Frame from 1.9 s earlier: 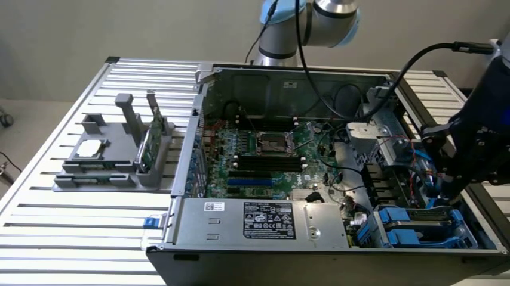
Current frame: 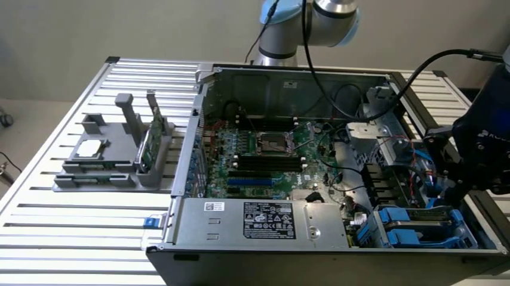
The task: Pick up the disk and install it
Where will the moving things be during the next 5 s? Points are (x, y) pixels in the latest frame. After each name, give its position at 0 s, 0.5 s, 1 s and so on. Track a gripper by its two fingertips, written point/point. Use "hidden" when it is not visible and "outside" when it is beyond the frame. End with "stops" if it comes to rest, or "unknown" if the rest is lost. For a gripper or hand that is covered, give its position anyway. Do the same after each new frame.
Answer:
black robot gripper: (438, 204)/(444, 207) (438, 204)/(444, 207) (436, 201)/(449, 207) (433, 196)/(457, 208) stops

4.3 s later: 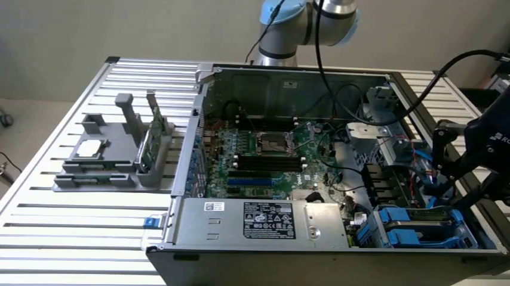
black robot gripper: (434, 195)/(457, 207) (433, 196)/(456, 209) (433, 198)/(456, 210) (433, 199)/(457, 211) (433, 200)/(455, 212) (432, 201)/(454, 213) (434, 204)/(451, 212) (435, 205)/(450, 211) (435, 204)/(450, 210) (435, 201)/(448, 207) (434, 197)/(446, 205)

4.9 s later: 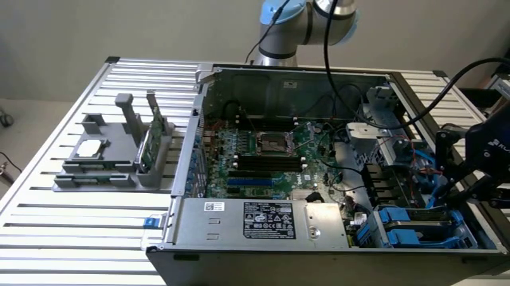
black robot gripper: (434, 198)/(446, 205) (433, 196)/(444, 203) (432, 195)/(442, 200) (433, 193)/(441, 199) (433, 191)/(441, 198) (432, 190)/(440, 197) (430, 189)/(438, 196) (429, 189)/(437, 196) (428, 188)/(436, 195) (427, 188)/(435, 195) (424, 187)/(432, 194)

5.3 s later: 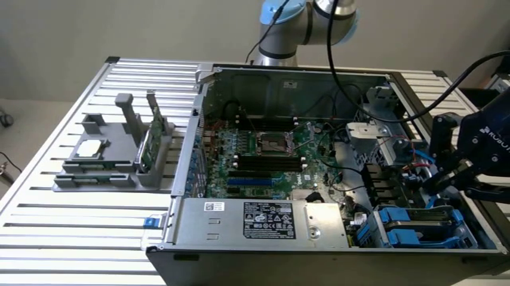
black robot gripper: (422, 186)/(430, 194) (421, 187)/(428, 195) (421, 188)/(428, 196) (422, 189)/(428, 197) (422, 189)/(429, 197) (423, 190)/(429, 198) (423, 191)/(430, 200) (423, 192)/(430, 201) (424, 194)/(430, 203) stops

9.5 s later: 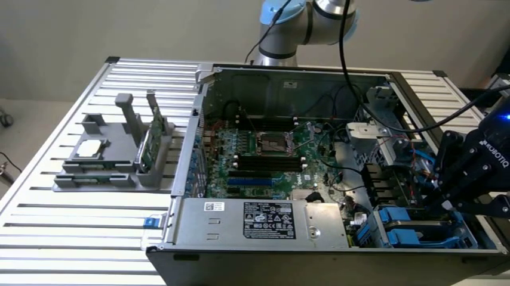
black robot gripper: (422, 202)/(427, 211) (422, 202)/(427, 211) (422, 202)/(426, 211) (422, 203)/(426, 213) (424, 199)/(430, 210) (424, 194)/(434, 207) (422, 189)/(437, 204) (420, 186)/(433, 201) (418, 182)/(430, 197) (416, 178)/(427, 194) (414, 176)/(424, 191)

